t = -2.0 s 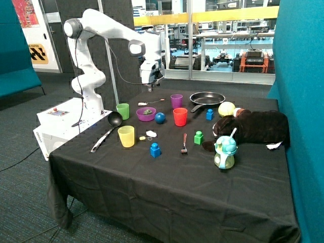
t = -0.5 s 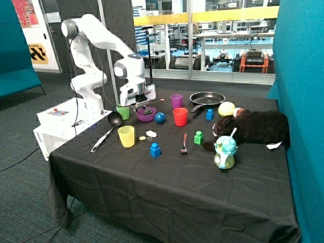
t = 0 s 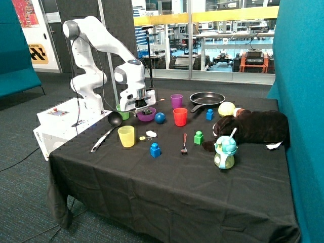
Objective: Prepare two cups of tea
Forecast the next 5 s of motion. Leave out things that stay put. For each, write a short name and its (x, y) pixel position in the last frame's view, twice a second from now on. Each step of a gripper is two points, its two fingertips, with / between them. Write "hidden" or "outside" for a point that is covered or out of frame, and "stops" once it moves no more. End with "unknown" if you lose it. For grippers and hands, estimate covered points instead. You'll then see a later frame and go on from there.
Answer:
gripper: (136, 117)/(143, 114) (135, 122)/(144, 119) (139, 127)/(147, 124) (143, 129)/(151, 126) (144, 130)/(152, 127) (143, 131)/(152, 128) (149, 130)/(156, 126) (156, 128)/(163, 124) (158, 128)/(163, 124) (157, 129)/(160, 124) (155, 130)/(158, 125)

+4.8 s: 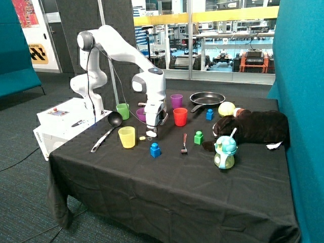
tea bag with yellow tag: (151, 134) (151, 134) (151, 134) (151, 134) (151, 134) (151, 134) (151, 132) (152, 128) (153, 124) (153, 119) (149, 114)
gripper: (156, 130)/(159, 124) (154, 132)/(157, 126) (153, 136)/(156, 130) (153, 138)/(155, 132) (151, 137)/(153, 131) (150, 135)/(151, 133) (150, 135)/(150, 134) (149, 132)/(150, 132) (153, 125)/(153, 125) (153, 119)/(153, 119) (148, 115)/(148, 114)

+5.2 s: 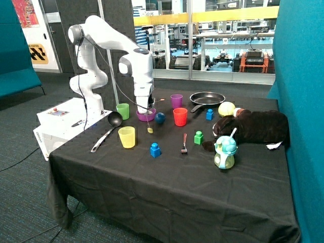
tea bag with yellow tag: (147, 112) (141, 112) (134, 116) (132, 119) (130, 122) (129, 123) (130, 124) (129, 129) (128, 133) hidden hidden
gripper: (146, 113)/(146, 113) (140, 112)/(140, 112) (133, 117)/(133, 116) (130, 120)/(130, 120) (129, 122)/(129, 122) (128, 124)/(128, 124) (129, 125)/(129, 124) (129, 126)/(131, 124) (129, 127)/(132, 123) (133, 124)/(136, 119) (139, 118)/(142, 112)

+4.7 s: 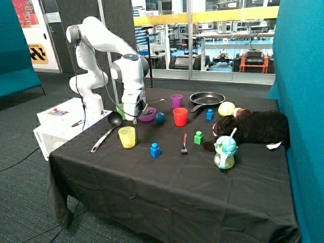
gripper: (136, 122)/(139, 116) (141, 115)/(144, 110) (147, 106)/(149, 103) (152, 100)/(154, 97) (154, 96)/(156, 93) (156, 94)/(156, 91) (154, 92)/(154, 89) (150, 92)/(150, 89) (146, 96)/(146, 94) (145, 101)/(146, 98) (143, 103)/(144, 100)

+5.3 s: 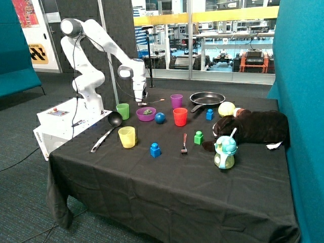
tea bag with red tag: (143, 104) (143, 104) (143, 104) (143, 104) (143, 104) (143, 103) (146, 97) (150, 90) (158, 86) (167, 84) (171, 85)
gripper: (142, 105)/(142, 102) (141, 105)/(142, 102) (141, 106)/(142, 103) (141, 106)/(142, 104) (141, 105)/(142, 105) (142, 105)/(142, 104) (145, 98)/(145, 97) (150, 91)/(149, 91) (158, 87)/(158, 86) (166, 85)/(166, 85) (171, 87)/(171, 86)

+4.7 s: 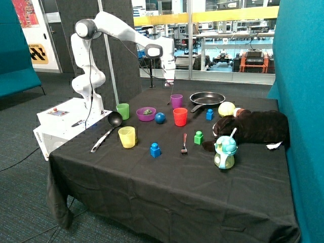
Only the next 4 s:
tea bag with red tag: (169, 84) (173, 86) (176, 88) (177, 91) (177, 94) hidden hidden hidden hidden
gripper: (168, 85)/(168, 85) (172, 87)/(172, 87) (175, 89)/(175, 89) (177, 92)/(177, 92) (176, 95)/(176, 95) (176, 96)/(176, 95) (176, 96)/(175, 94) (173, 96)/(172, 93) (167, 95)/(166, 93)

